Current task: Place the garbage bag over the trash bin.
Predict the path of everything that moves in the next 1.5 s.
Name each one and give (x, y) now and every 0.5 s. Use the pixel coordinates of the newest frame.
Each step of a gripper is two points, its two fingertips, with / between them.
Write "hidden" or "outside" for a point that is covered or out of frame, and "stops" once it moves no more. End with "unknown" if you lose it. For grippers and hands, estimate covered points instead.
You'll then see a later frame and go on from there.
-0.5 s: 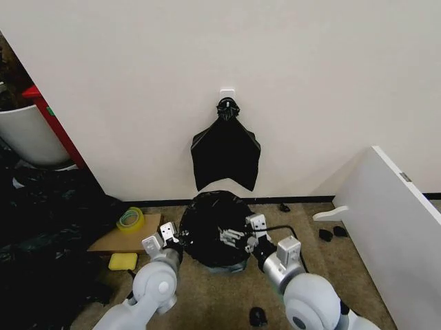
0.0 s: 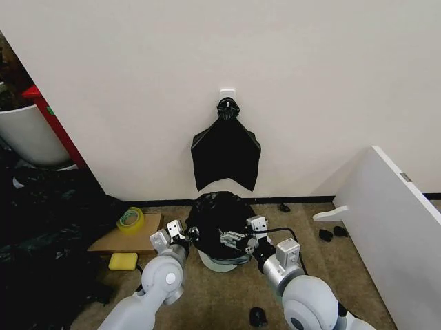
robot's left gripper: (191, 230)/(198, 226) (175, 227)/(195, 221) (150, 217)/(180, 218) (118, 246)/(153, 243)
robot's right gripper: (245, 213)/(218, 222) (247, 212)/(221, 219) (295, 219)/(264, 223) (302, 233)/(268, 237)

